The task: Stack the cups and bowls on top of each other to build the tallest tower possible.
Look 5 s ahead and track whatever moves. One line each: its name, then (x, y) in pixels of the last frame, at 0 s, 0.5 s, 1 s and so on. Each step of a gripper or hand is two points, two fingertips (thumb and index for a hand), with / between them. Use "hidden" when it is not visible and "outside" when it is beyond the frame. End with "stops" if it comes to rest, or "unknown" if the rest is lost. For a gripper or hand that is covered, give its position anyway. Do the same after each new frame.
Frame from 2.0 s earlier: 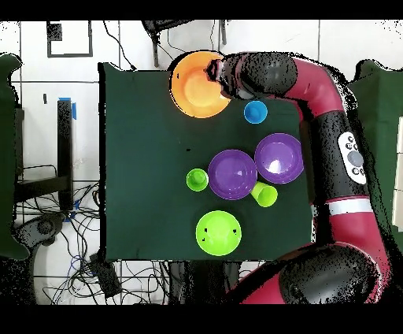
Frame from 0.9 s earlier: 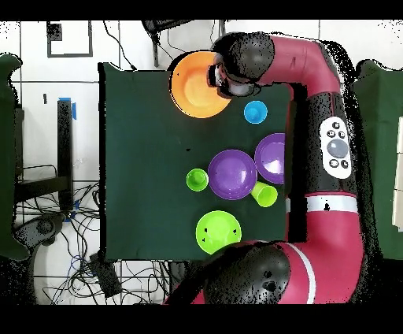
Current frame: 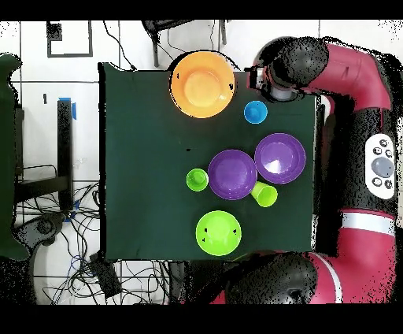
gripper: (258, 85)/(272, 87) (271, 86)/(284, 89) (268, 91)/(280, 95) (267, 95)/(279, 98) (261, 96)/(274, 99) (252, 105)/(266, 108) (242, 119)/(255, 120) (237, 126)/(249, 128) (233, 130)/(244, 133) (230, 128)/(241, 131) (231, 125)/(242, 128)

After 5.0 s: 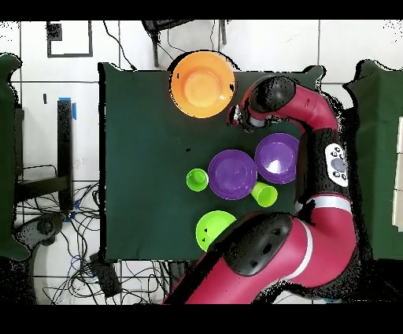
purple bowl: (280, 158) (280, 158) (280, 158) (280, 158) (280, 158) (280, 158) (280, 158) (266, 156) (263, 147) (262, 137) (261, 134)
blue cup: hidden hidden (256, 112) (256, 112) (256, 112) (256, 112) (256, 112) (256, 112) (255, 109) (250, 96) (246, 90)
gripper: (231, 125)/(242, 128) (233, 128)/(245, 131) (242, 135)/(254, 139) (242, 143)/(255, 146) (247, 142)/(260, 145) (256, 146)/(268, 148) (259, 155)/(270, 158) (252, 156)/(262, 159) (248, 149)/(258, 152) (244, 143)/(254, 146) (243, 139)/(255, 140)

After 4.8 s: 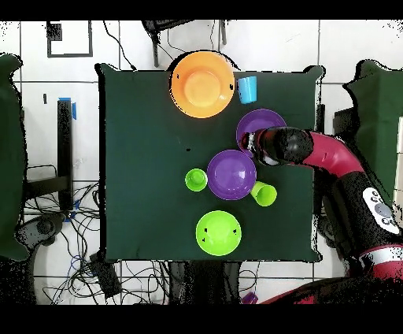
purple bowl: (261, 134) (261, 134) (261, 134) (262, 134) (263, 134) (265, 133) (271, 132) stops
blue cup: (247, 90) (244, 91) (239, 92) stops
gripper: (244, 140)/(255, 142) (243, 139)/(254, 140) (240, 138)/(251, 138) (227, 133)/(239, 133) (216, 133)/(228, 133) (222, 139)/(234, 138) (234, 140)/(246, 139) (240, 139)/(252, 139) (241, 137)/(253, 137) (242, 134)/(253, 134) (245, 130)/(256, 131)

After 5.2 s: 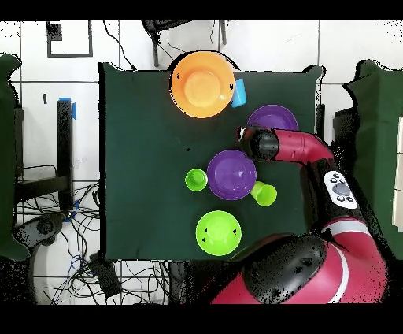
purple bowl: (273, 129) (277, 125) (278, 124) (282, 126) (284, 123) (278, 104) (265, 77) (248, 59) (231, 54) (233, 49) (238, 54)
gripper: (247, 129)/(255, 129) (252, 124)/(255, 124) (253, 124)/(256, 124) (261, 121)/(261, 121) (264, 114)/(264, 114) (256, 93)/(256, 93) (241, 62)/(241, 62) (224, 41)/(224, 41) (210, 36)/(210, 36) (214, 38)/(214, 38) (223, 38)/(223, 38)

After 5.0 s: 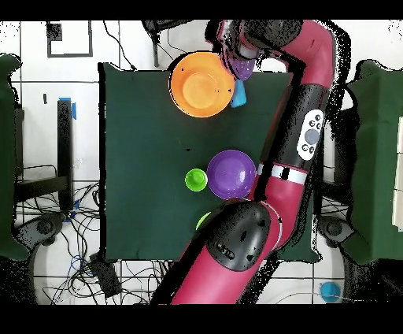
purple bowl: (238, 54) (238, 50) (241, 44) (240, 36) (227, 32) (213, 33) (208, 40) (207, 43) (208, 41) (211, 37) (226, 47)
gripper: (223, 38)/(223, 38) (221, 34)/(221, 34) (216, 24)/(216, 24) (219, 22)/(219, 22) (210, 18)/(210, 18) (194, 24)/(194, 24) (187, 32)/(187, 32) (187, 39)/(187, 39) (188, 36)/(188, 36) (186, 28)/(186, 28) (186, 24)/(186, 24)

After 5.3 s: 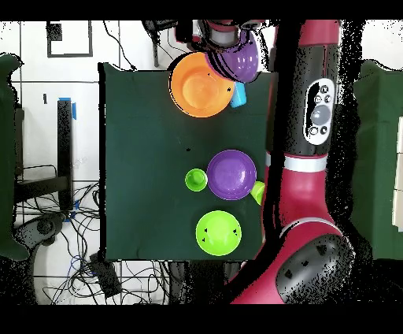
purple bowl: (234, 53) (240, 72) (227, 83) (217, 89) (202, 98) (205, 96) (208, 95) (214, 93) (217, 90) (214, 86) (205, 87)
human hand: outside outside outside outside (58, 45)/(65, 55) (68, 58)/(74, 66) outside outside outside outside outside
gripper: (200, 34)/(200, 34) (216, 58)/(216, 58) (204, 71)/(204, 71) (192, 81)/(192, 81) (176, 96)/(176, 96) (178, 101)/(178, 101) (183, 98)/(183, 98) (188, 89)/(197, 89) (194, 83)/(208, 84) (195, 73)/(209, 75) (186, 67)/(200, 69)

